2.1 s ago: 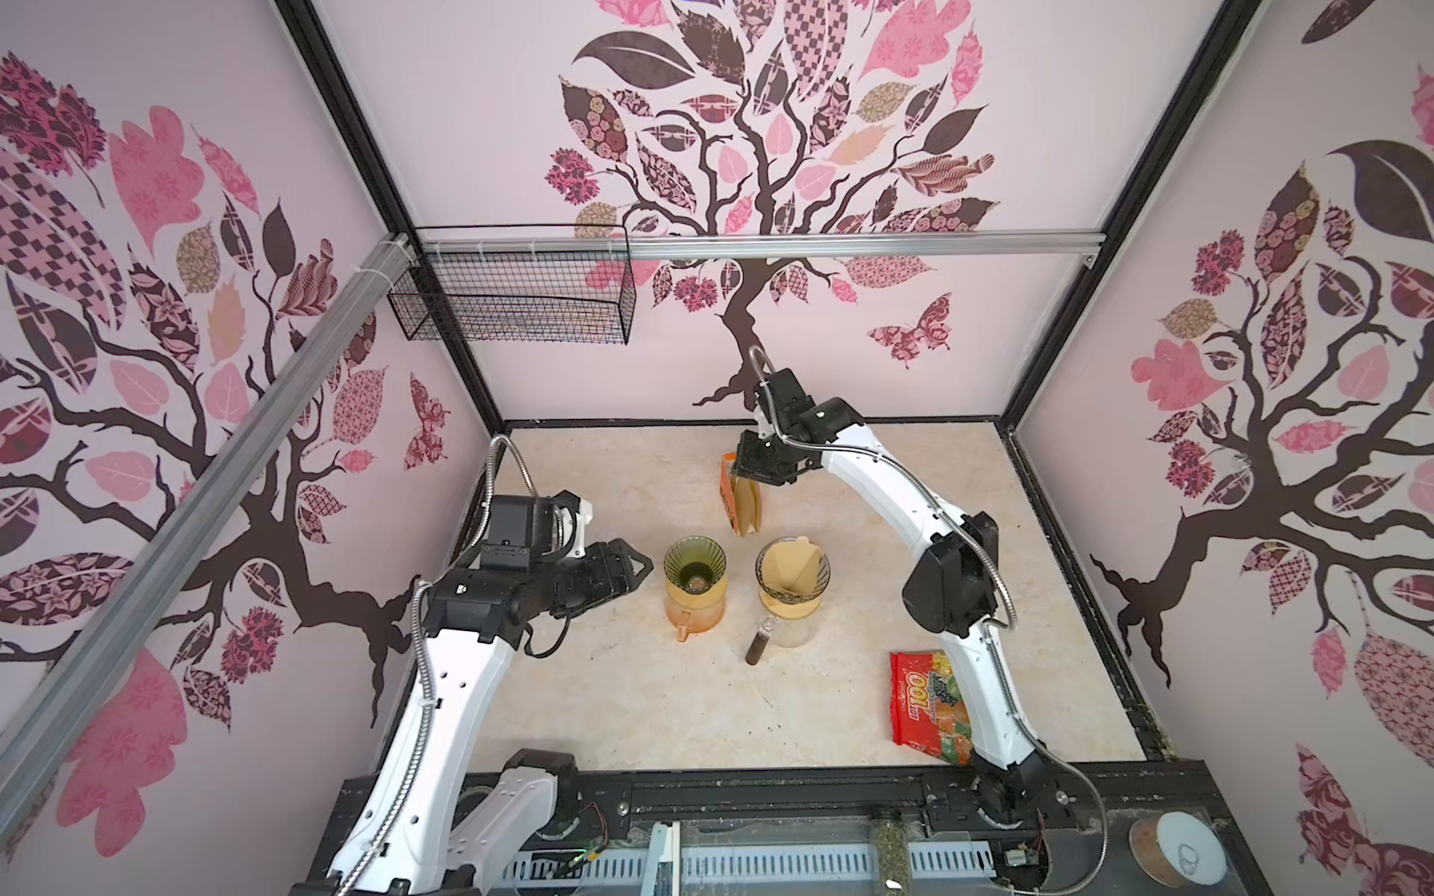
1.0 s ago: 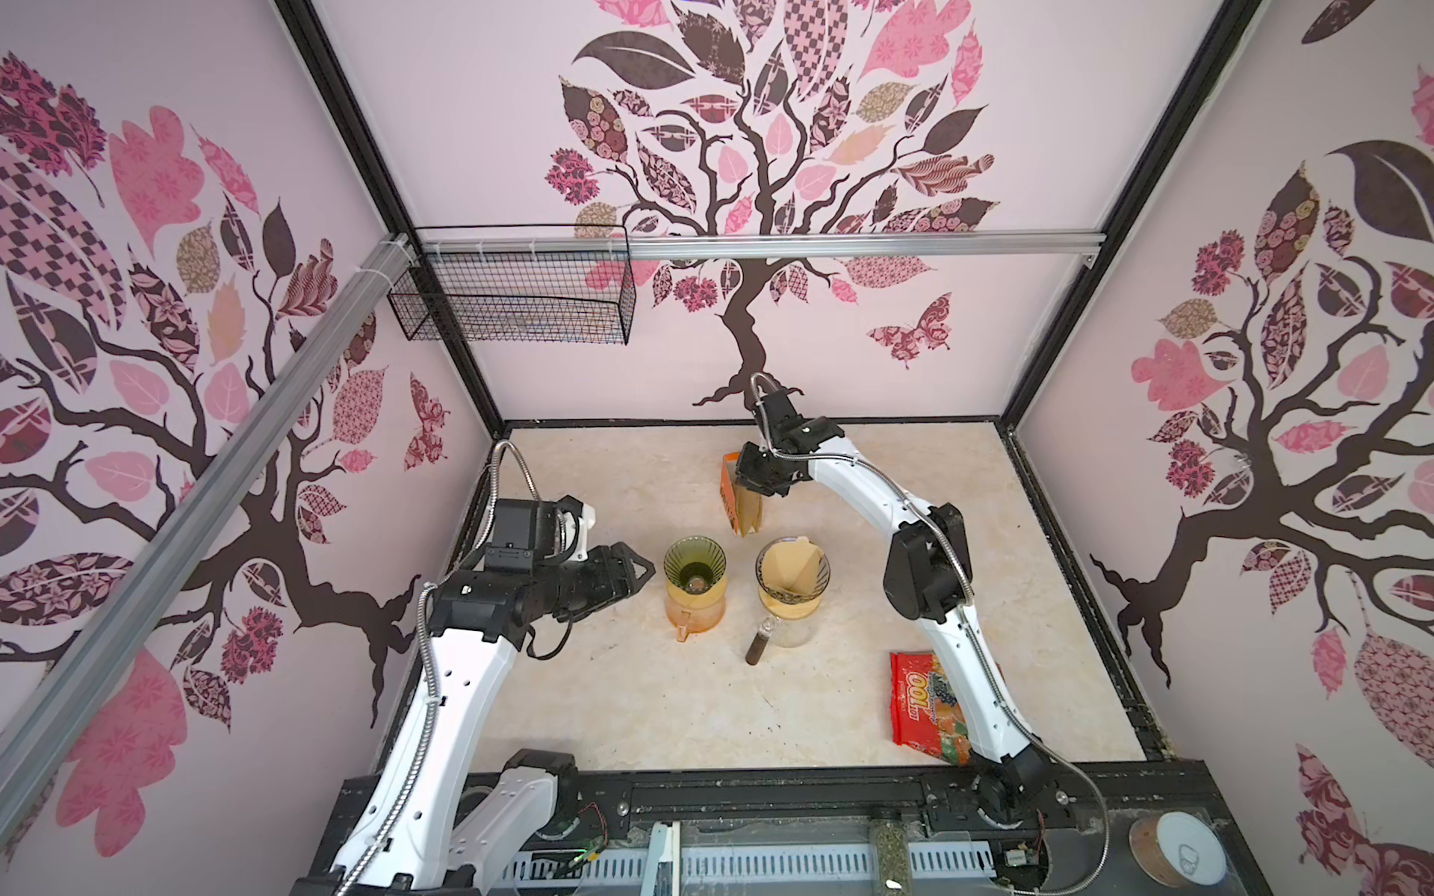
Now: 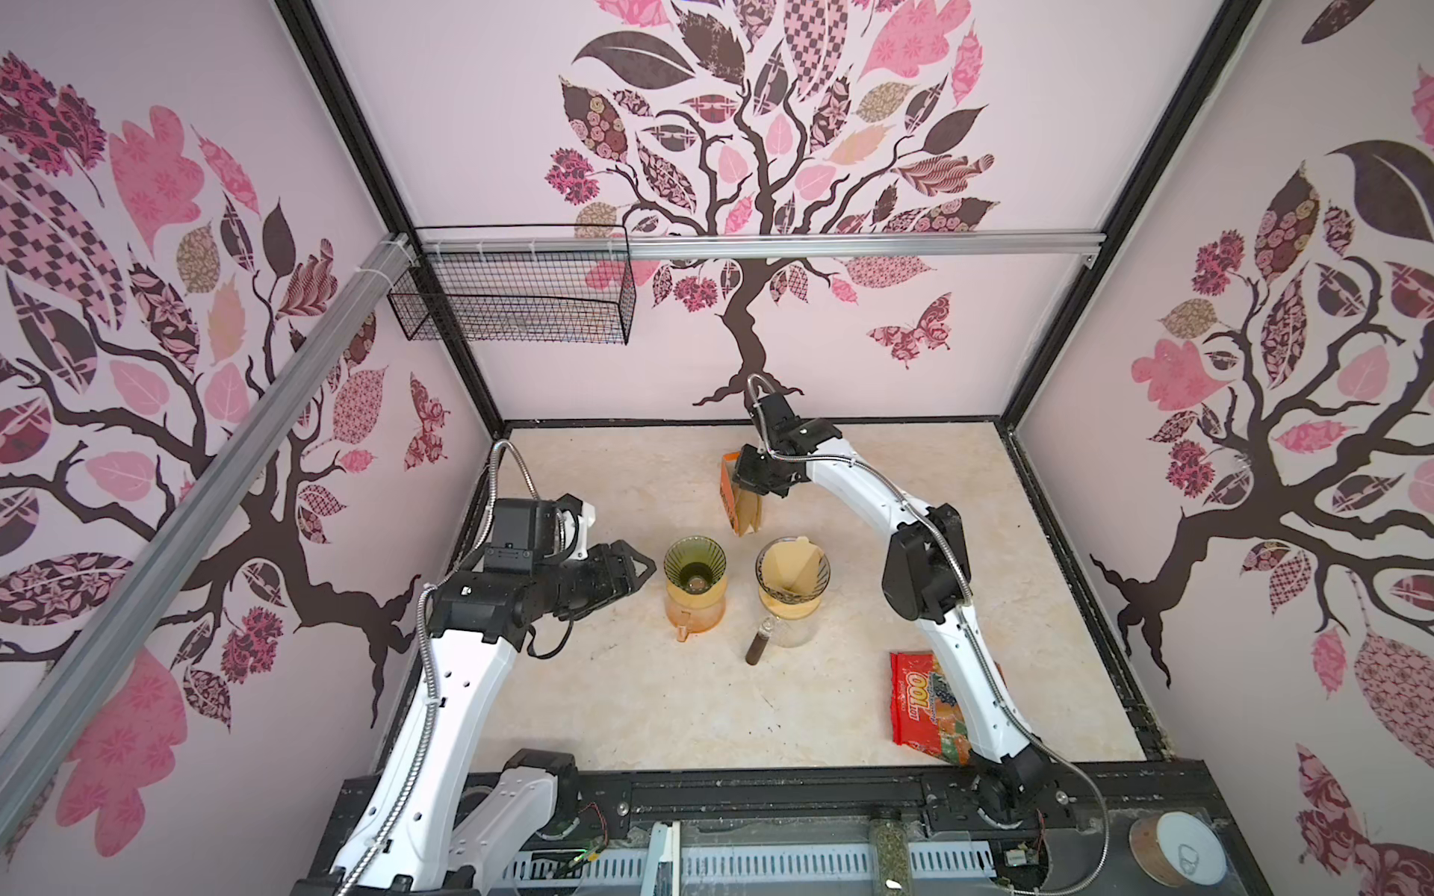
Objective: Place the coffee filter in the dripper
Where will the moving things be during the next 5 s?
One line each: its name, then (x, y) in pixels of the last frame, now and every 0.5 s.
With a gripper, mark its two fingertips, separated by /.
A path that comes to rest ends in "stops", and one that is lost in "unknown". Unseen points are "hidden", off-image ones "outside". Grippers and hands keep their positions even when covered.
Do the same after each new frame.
right gripper: (735, 484)/(746, 491) (737, 479)/(744, 484) (742, 468)/(746, 473) (739, 470)/(744, 475) (737, 495)/(742, 500) (735, 491)/(739, 495) (737, 475)/(742, 479) (736, 466)/(740, 471) (742, 451)/(747, 456) (748, 450)/(753, 454) (760, 459)/(764, 465)

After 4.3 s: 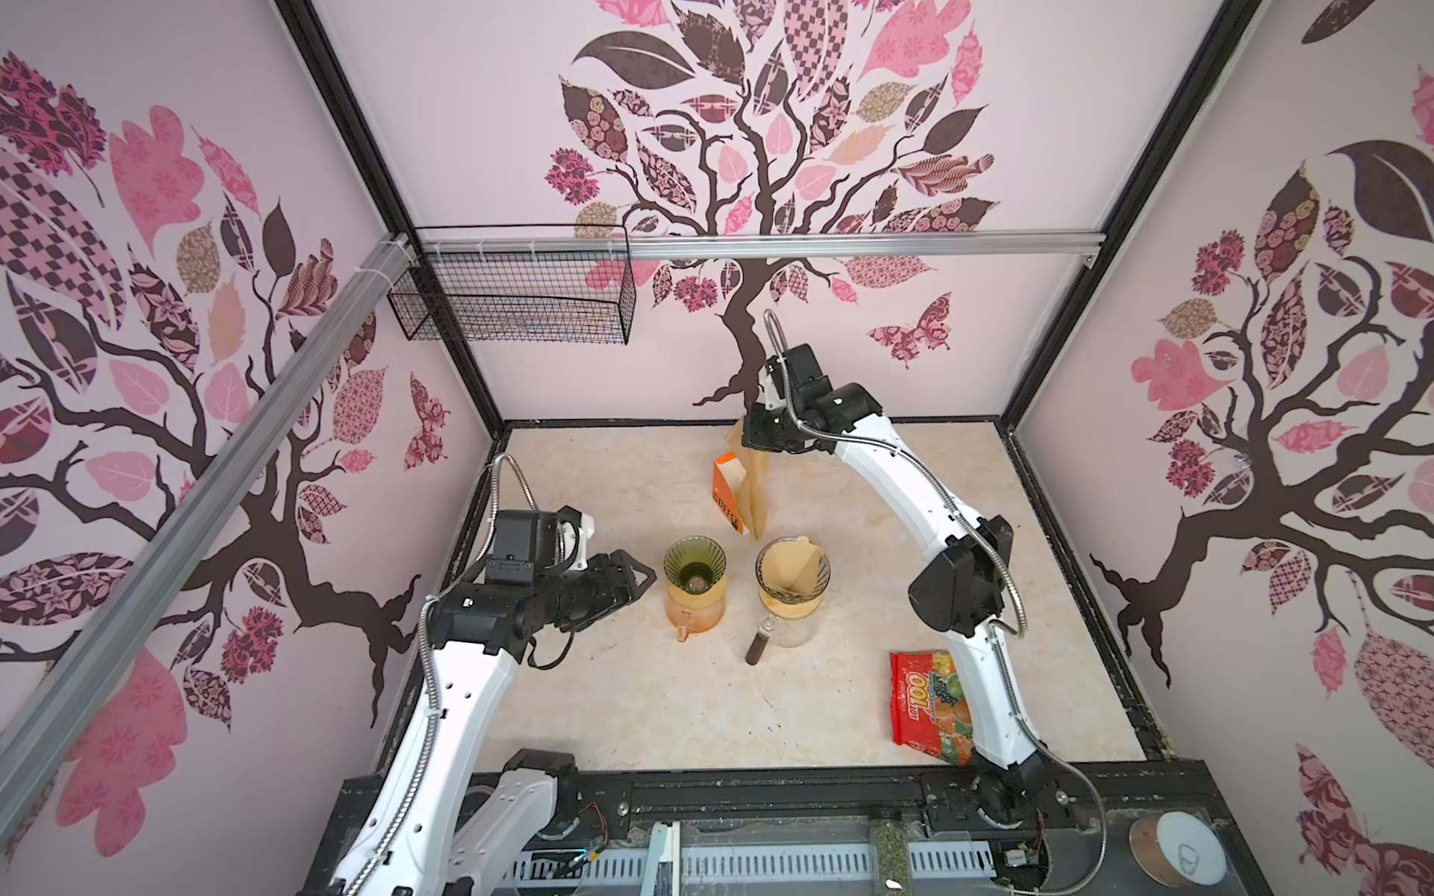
brown paper coffee filter: (755, 477) (762, 482) (769, 487) (770, 497) (736, 529) (718, 549) (713, 564) (707, 570) stops
right gripper: (744, 446)/(748, 450) (755, 455)/(760, 461) (766, 465)/(771, 471) (770, 480)/(775, 487) (734, 515)/(739, 522) (714, 537)/(718, 544) (703, 556)/(708, 561) (694, 564)/(699, 568) (687, 572)/(693, 576) stops

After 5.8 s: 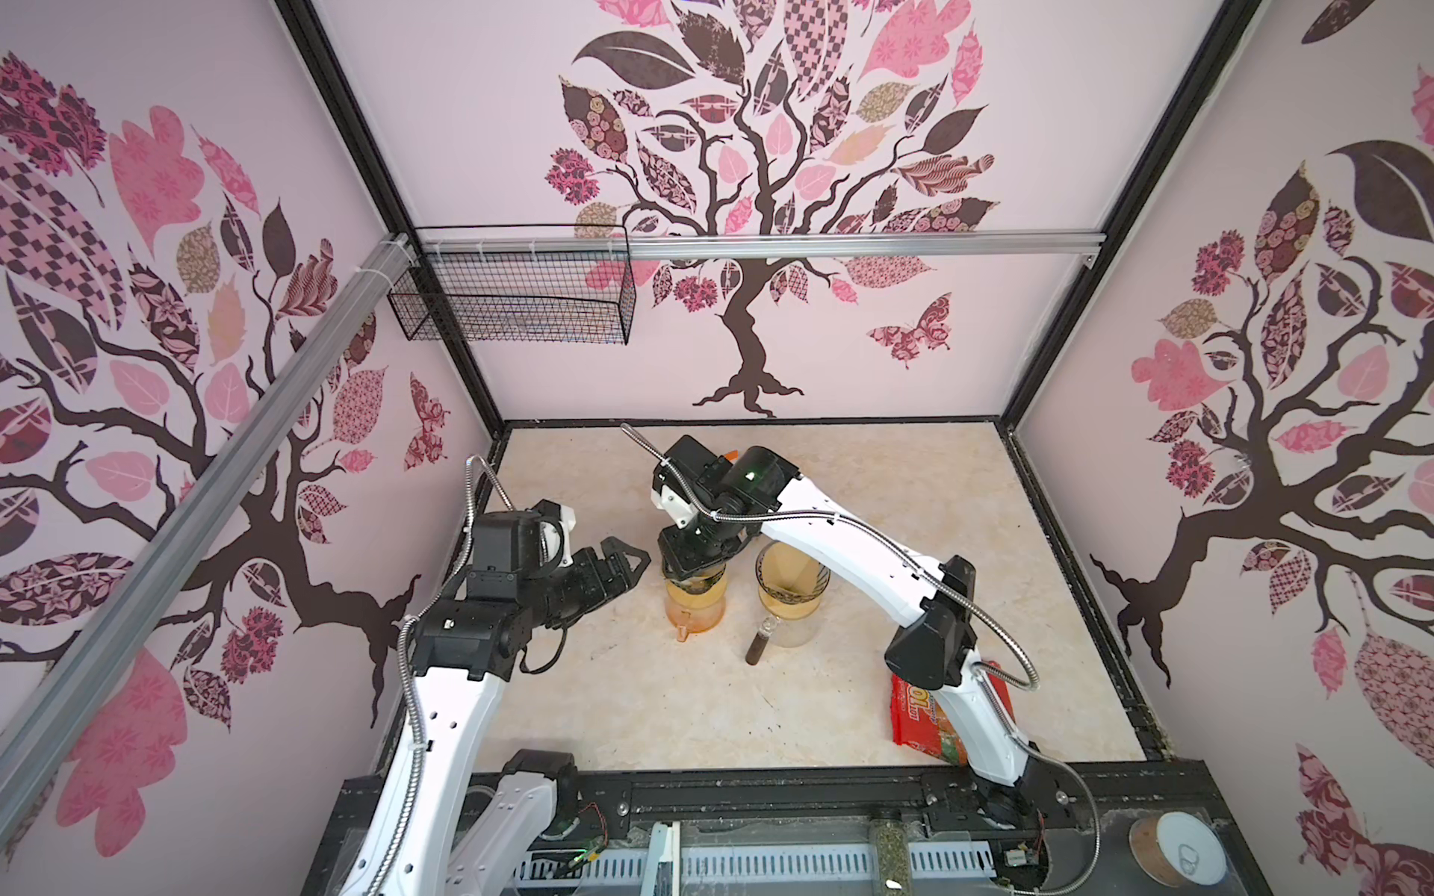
left gripper: (650, 553)/(641, 573) (656, 555)/(645, 572) (670, 554)/(663, 567) (671, 557)/(664, 570) (674, 563)/(668, 574) stops
right gripper: (666, 573)/(688, 580) (674, 551)/(696, 559) (709, 513)/(729, 522) (703, 534)/(721, 543) (700, 542)/(717, 551) stops

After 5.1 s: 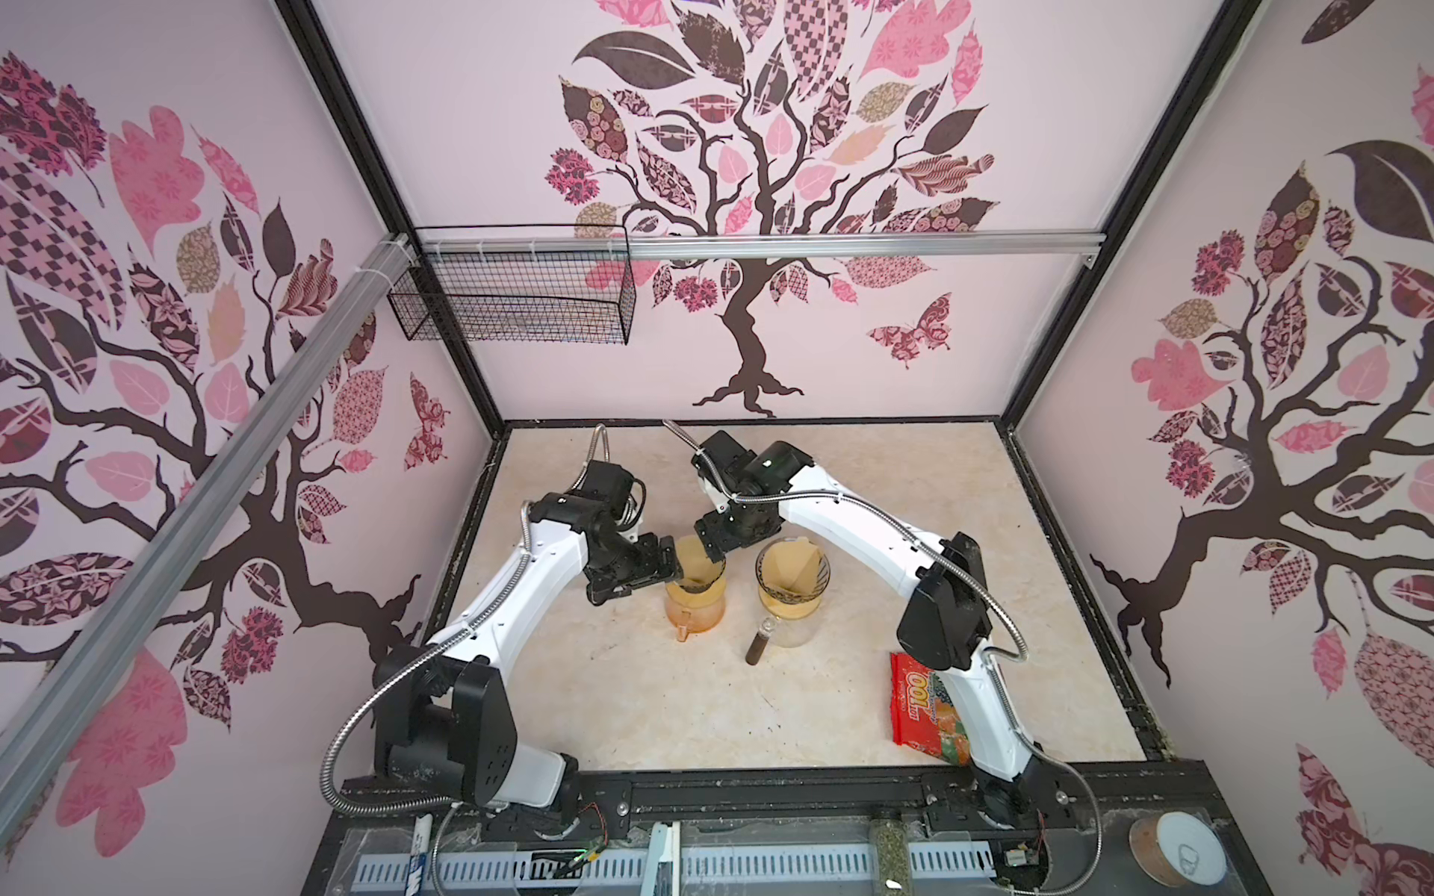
right gripper: (701, 553)/(719, 562) (699, 558)/(717, 567) (699, 558)/(717, 567) (699, 558)/(717, 567) (700, 557)/(718, 566) (701, 556)/(719, 564) (702, 555)/(720, 564) (704, 553)/(721, 562) (702, 544)/(720, 553) (704, 533)/(722, 542) (727, 507)/(745, 522)

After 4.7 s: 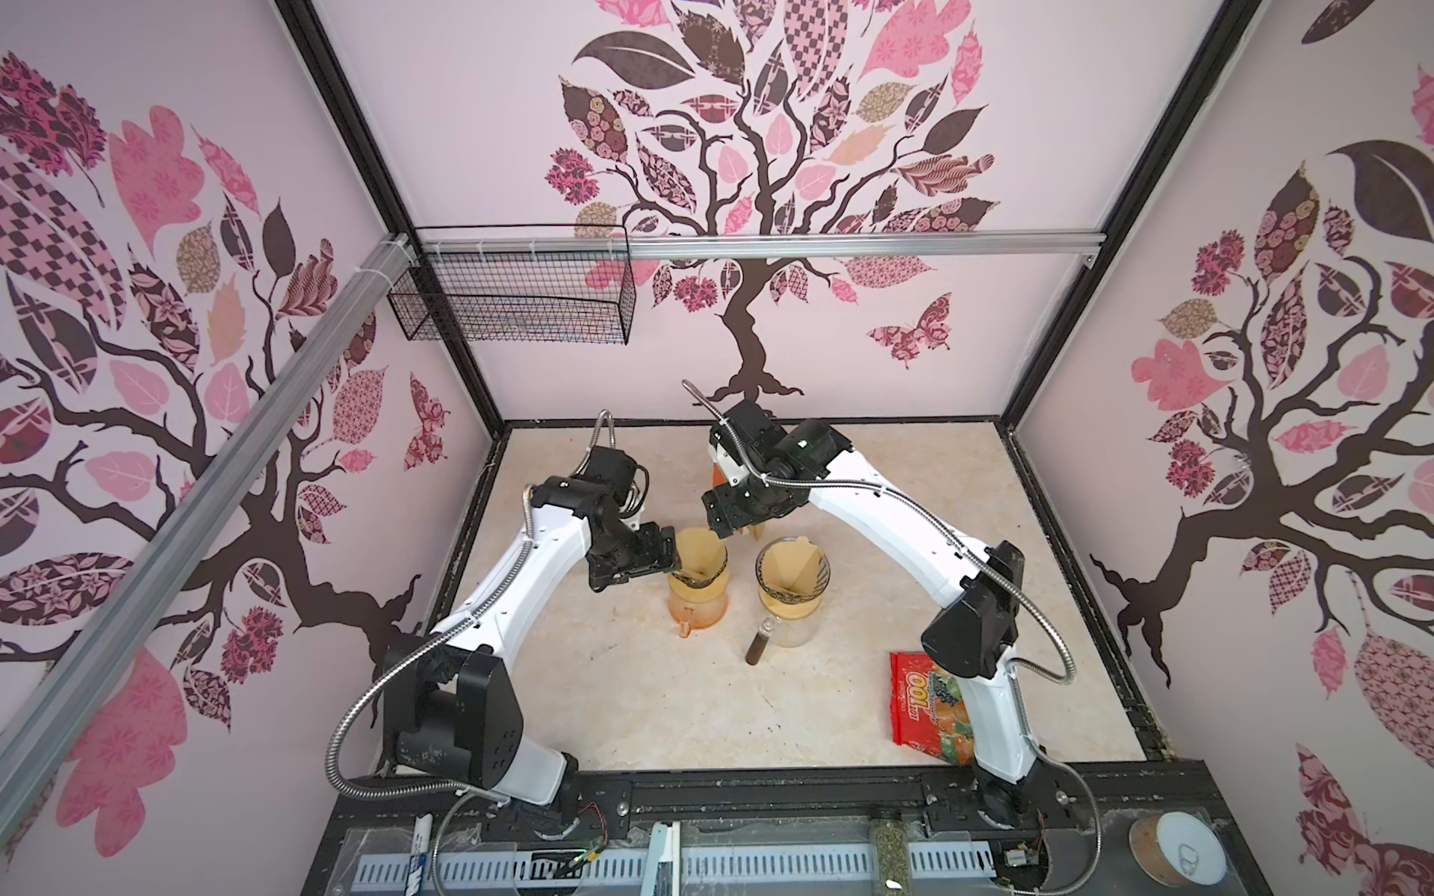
left gripper: (683, 558)/(677, 569) (682, 525)/(674, 539) (680, 492)/(672, 508) (674, 457)/(666, 475) (574, 441)/(594, 484) (583, 508)/(599, 541) (562, 534)/(597, 544) (543, 528)/(592, 527) stops
right gripper: (706, 529)/(724, 538) (742, 493)/(760, 512) (778, 457)/(796, 486) (831, 423)/(852, 466) (941, 435)/(948, 497) (903, 489)/(922, 547) (895, 484)/(908, 536) (934, 493)/(927, 533) (942, 522)/(931, 558) (917, 541)/(913, 580) (907, 540)/(906, 582)

